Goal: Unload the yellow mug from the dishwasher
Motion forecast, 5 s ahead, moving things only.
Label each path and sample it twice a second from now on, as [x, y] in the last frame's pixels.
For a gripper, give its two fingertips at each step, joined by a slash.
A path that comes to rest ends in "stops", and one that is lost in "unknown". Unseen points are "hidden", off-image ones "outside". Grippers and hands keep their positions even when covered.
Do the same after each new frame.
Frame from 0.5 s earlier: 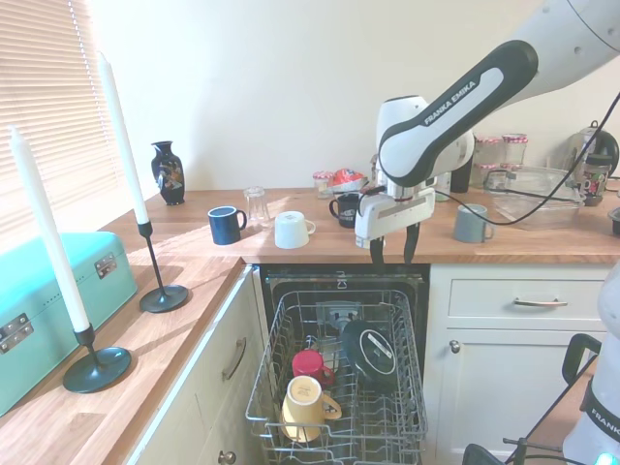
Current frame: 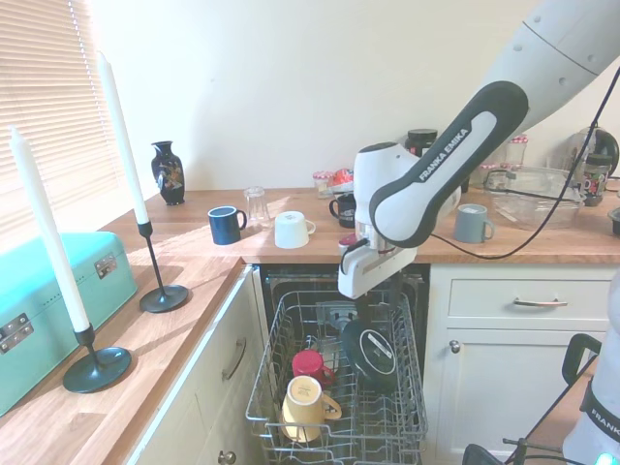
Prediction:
yellow mug: [307, 410] [307, 410] [307, 410] [307, 410] [307, 410] [307, 410] [304, 410] [303, 410] [302, 409] [297, 401] [286, 351]
robot gripper: [366, 325]/[393, 307] [353, 353]/[375, 329] [341, 381]/[357, 351] [335, 399]/[348, 367] [330, 415]/[340, 381] [326, 428]/[334, 393] [324, 428]/[330, 396] [322, 425]/[328, 399] [321, 421]/[326, 402] [315, 414]/[322, 397] [303, 365]/[311, 348]

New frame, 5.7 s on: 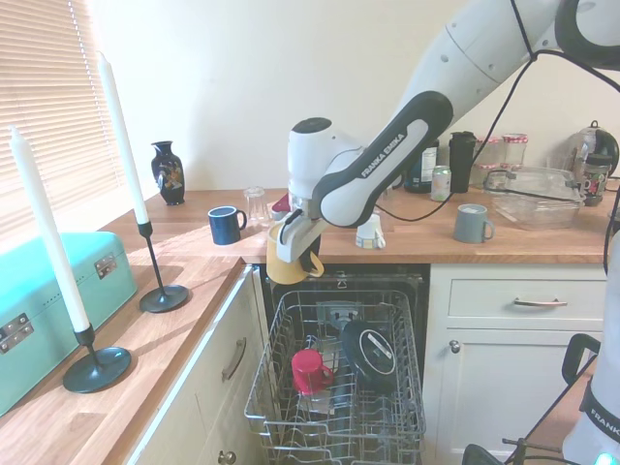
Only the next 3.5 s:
yellow mug: [292, 254] [340, 240] [374, 237] [407, 234] [426, 232] [421, 229] [417, 227] [415, 226]
robot gripper: [309, 271]/[316, 255] [356, 260]/[364, 244] [389, 257]/[398, 243] [422, 254]/[431, 241] [440, 252]/[449, 239] [435, 248]/[443, 236] [429, 245]/[437, 233] [426, 243]/[434, 232]

